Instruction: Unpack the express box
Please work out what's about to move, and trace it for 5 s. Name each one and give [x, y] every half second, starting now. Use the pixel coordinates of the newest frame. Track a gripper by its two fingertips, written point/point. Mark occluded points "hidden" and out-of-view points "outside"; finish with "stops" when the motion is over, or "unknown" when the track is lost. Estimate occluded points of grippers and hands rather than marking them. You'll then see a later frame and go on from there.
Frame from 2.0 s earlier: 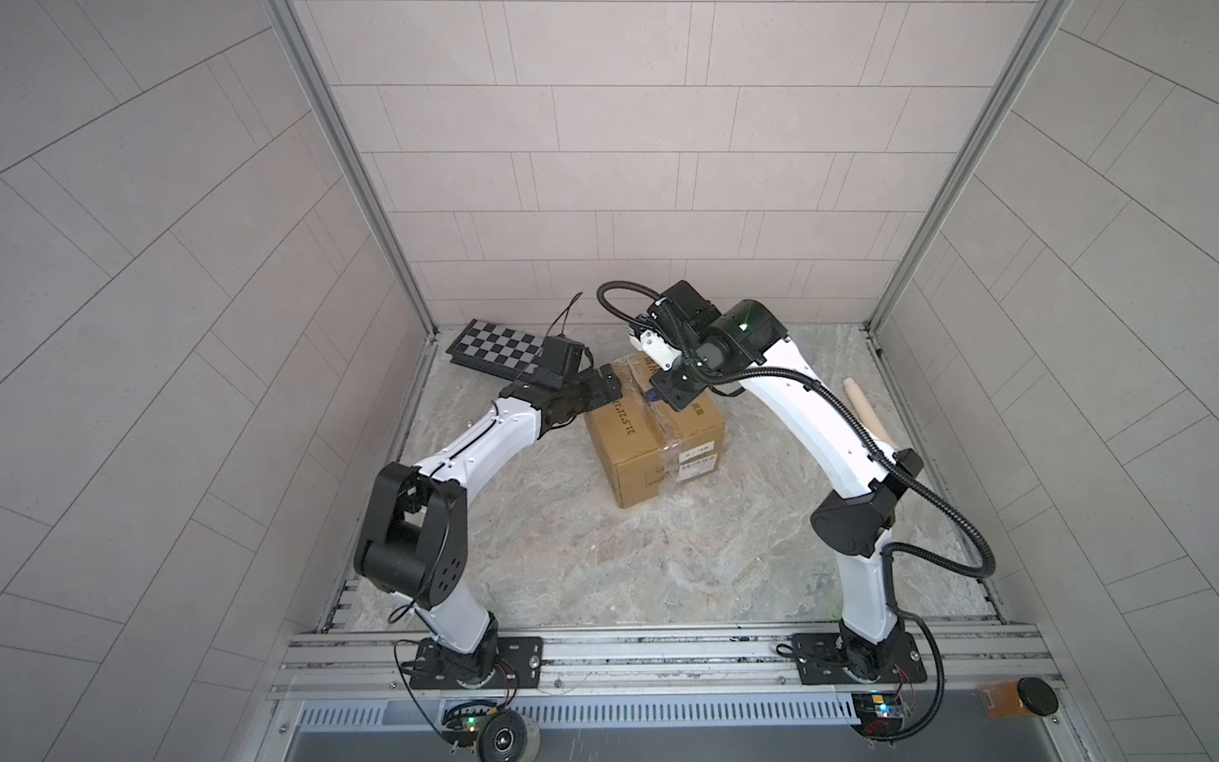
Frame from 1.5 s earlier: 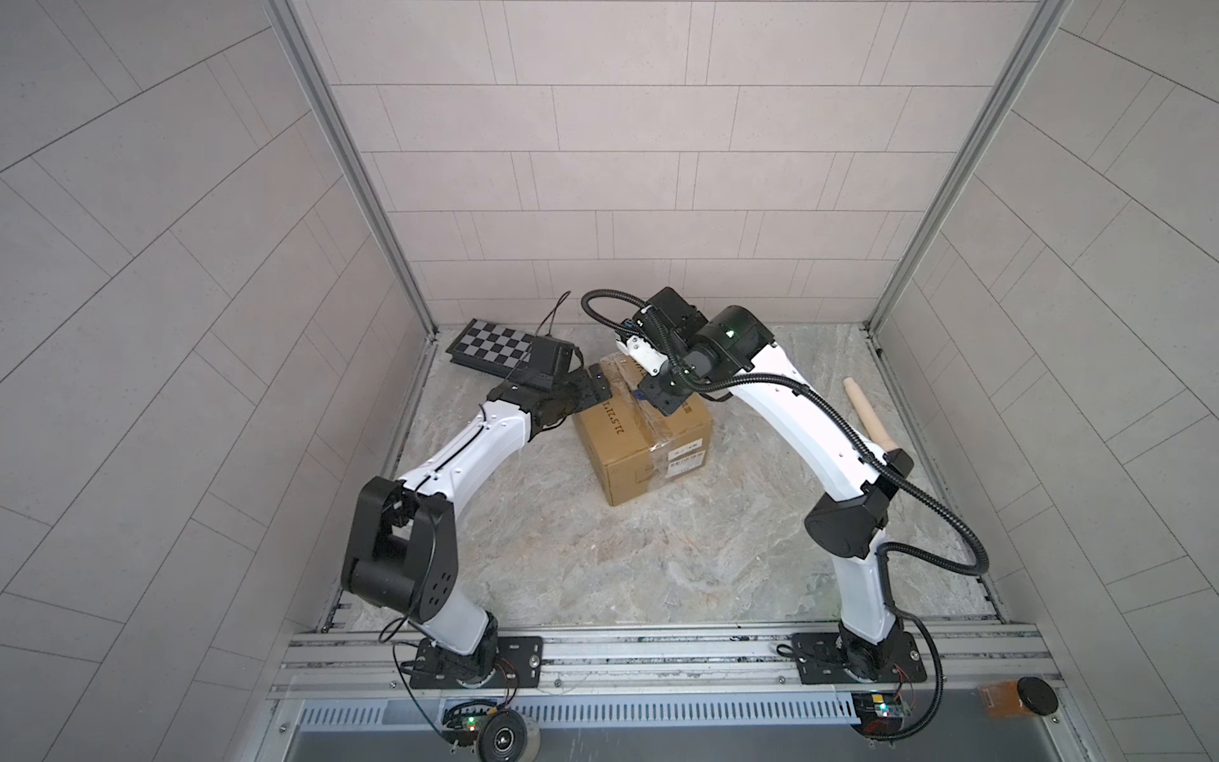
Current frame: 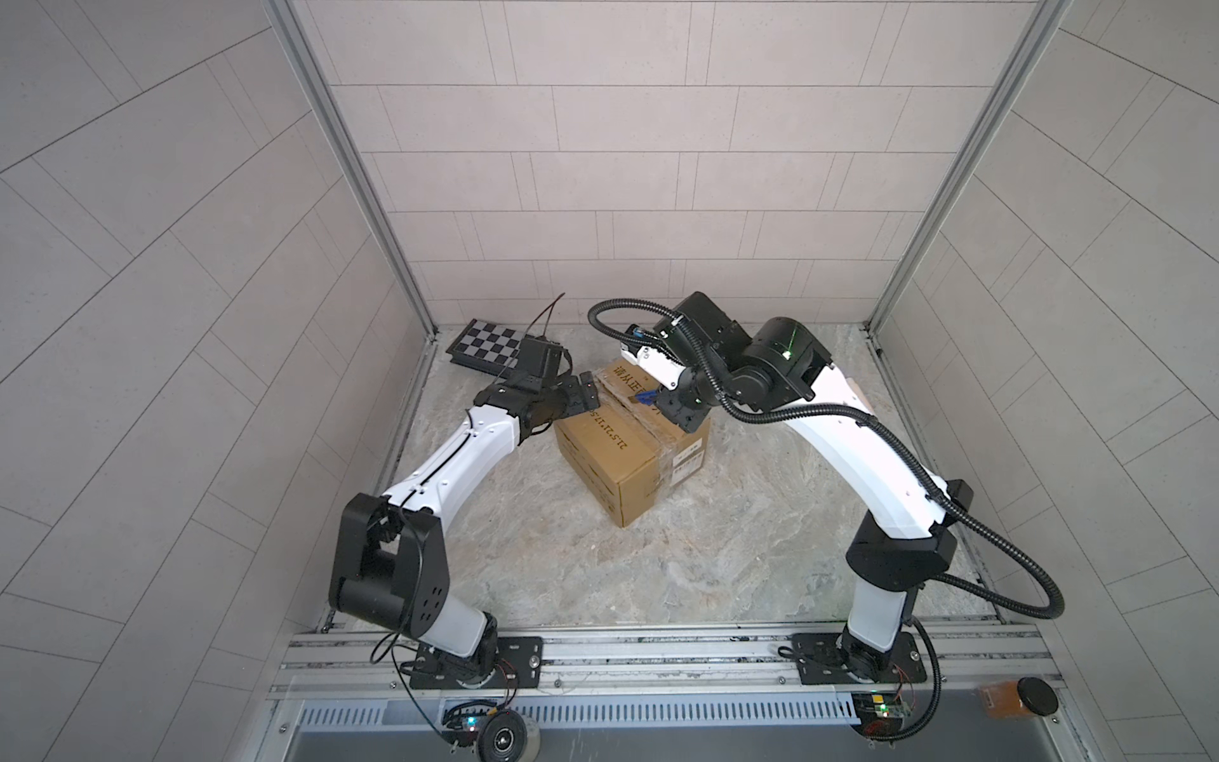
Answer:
right gripper: [651, 402]/[657, 392] [640, 409]/[645, 399] [631, 413]/[637, 403] [627, 412]/[633, 403] [628, 415]/[634, 405] [630, 418]/[635, 408] [631, 419]/[637, 409] [636, 417]/[642, 407] stops

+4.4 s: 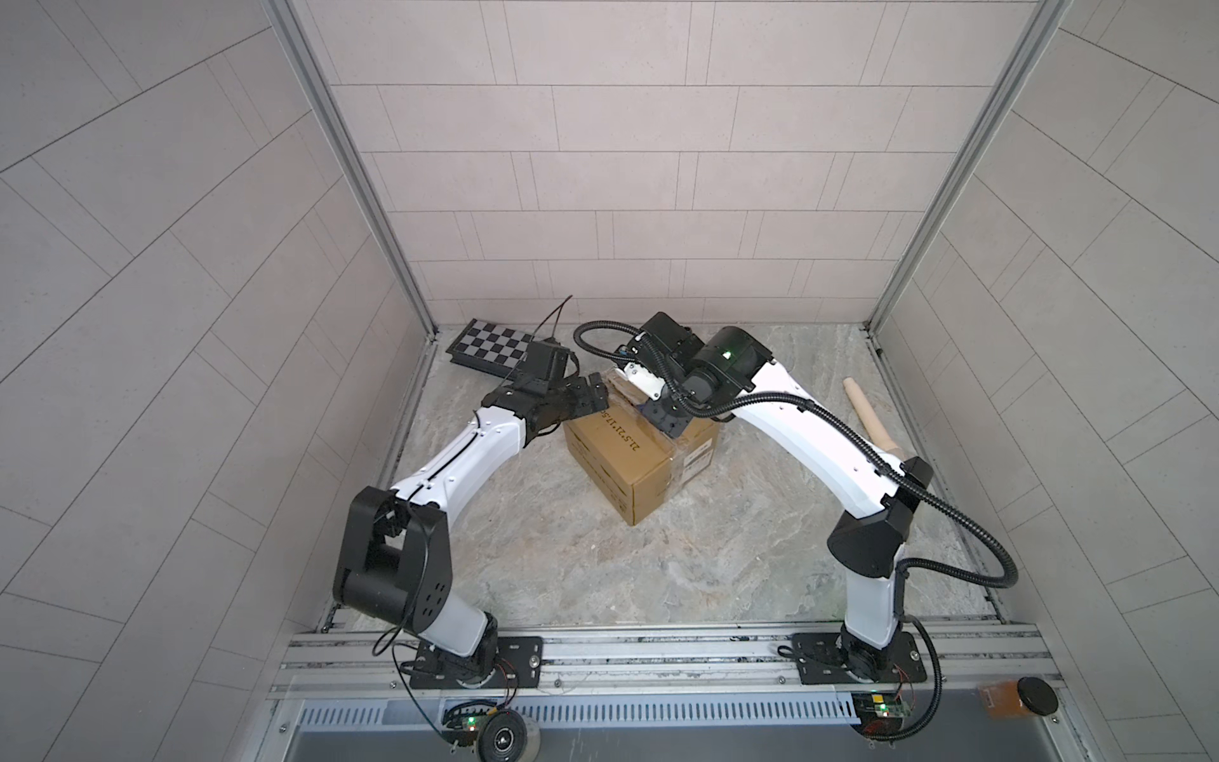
cardboard express box: [642, 442] [644, 444] [650, 450] [657, 457] [657, 471] [659, 476] [661, 476] [669, 476] [675, 481] stops
blue utility knife: [648, 410] [644, 408] [653, 415] [661, 423] [665, 442] [667, 450] [668, 450] [673, 450] [677, 454] [680, 453] [689, 457]
left gripper: [609, 408]/[604, 387] [611, 407]/[605, 385] [615, 410]/[610, 388] [619, 413]/[615, 391] [619, 438]/[617, 413] [632, 453]/[629, 429] [615, 472]/[613, 446] [634, 468]/[627, 443] [640, 465]/[632, 440] [644, 460]/[636, 436] [648, 457]/[638, 432]
right gripper: [644, 413]/[649, 404] [640, 412]/[646, 402] [649, 419]/[654, 410] [657, 427]/[663, 417] [667, 446]/[672, 436] [668, 453]/[674, 444] [668, 453]/[674, 444] [673, 453]/[679, 444] [677, 458]/[683, 448] [679, 457]/[685, 447] [693, 460]/[698, 451]

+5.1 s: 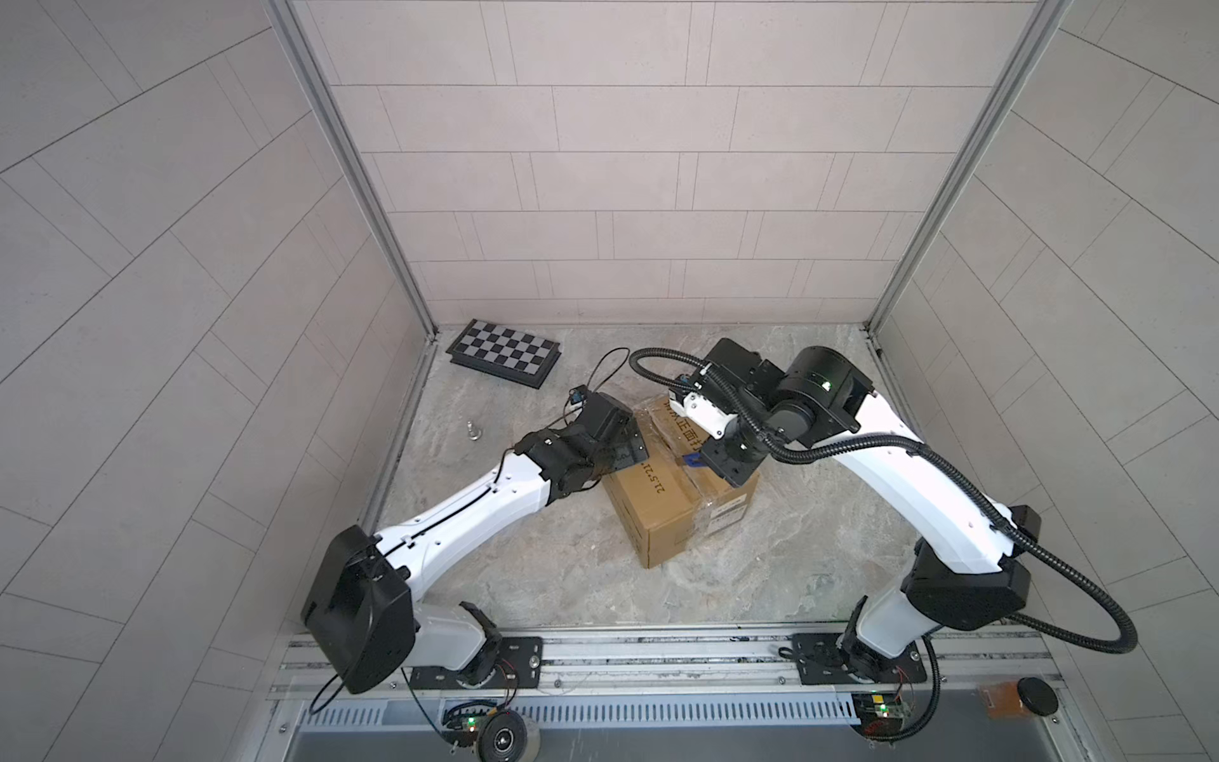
blue utility knife: [693, 459] [684, 450] [693, 444] [686, 440] [679, 437] [677, 436] [672, 424] [672, 438] stops
right gripper: [699, 463]/[705, 453] [688, 453]/[693, 444] [695, 448]/[701, 438] [691, 444]/[697, 434] [685, 441]/[691, 431] [679, 440]/[685, 431] [678, 429]/[684, 420] [672, 442]/[678, 432] stops

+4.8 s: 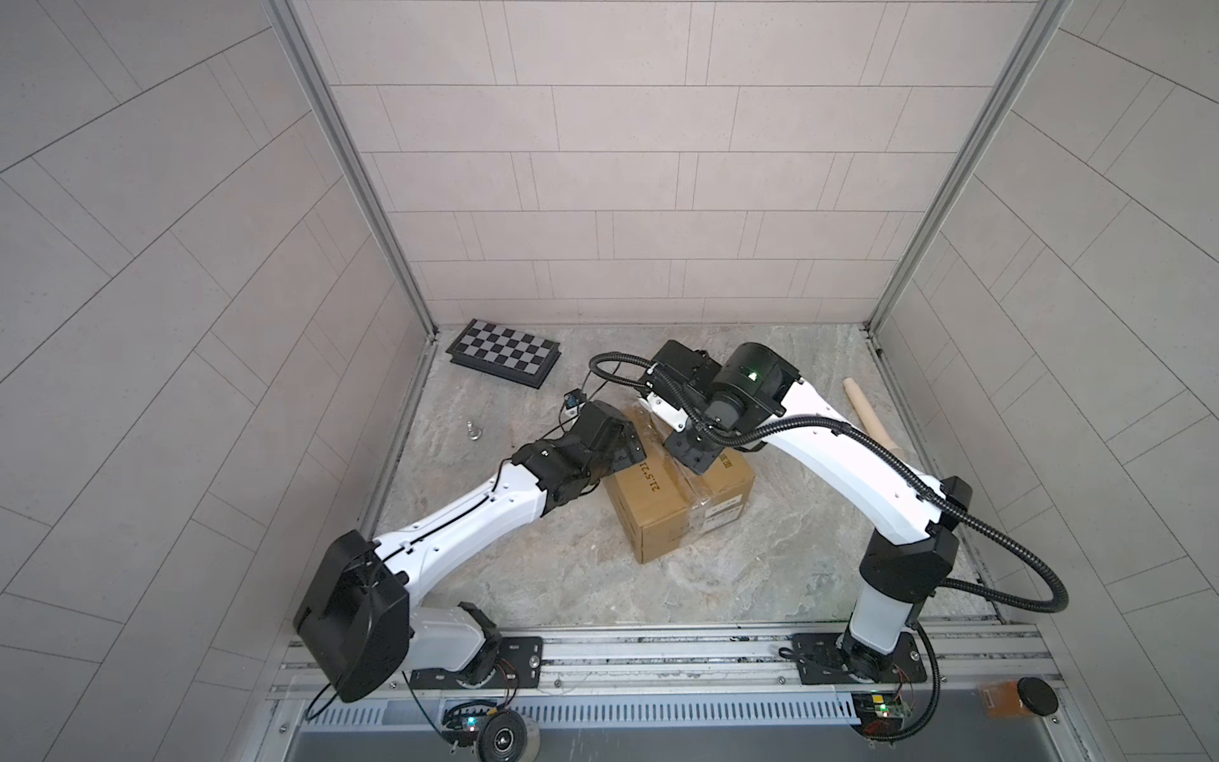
cardboard express box: [676, 474] [676, 474] [676, 474] [676, 474] [675, 475] [666, 476] [658, 477] [652, 478] stops
left gripper: [646, 457]/[636, 434] [646, 457]/[636, 434] [646, 457]/[636, 434] [646, 457]/[636, 434] [644, 457]/[635, 435] [637, 459]/[628, 436] [630, 460]/[621, 437] [625, 461]/[616, 438] stops

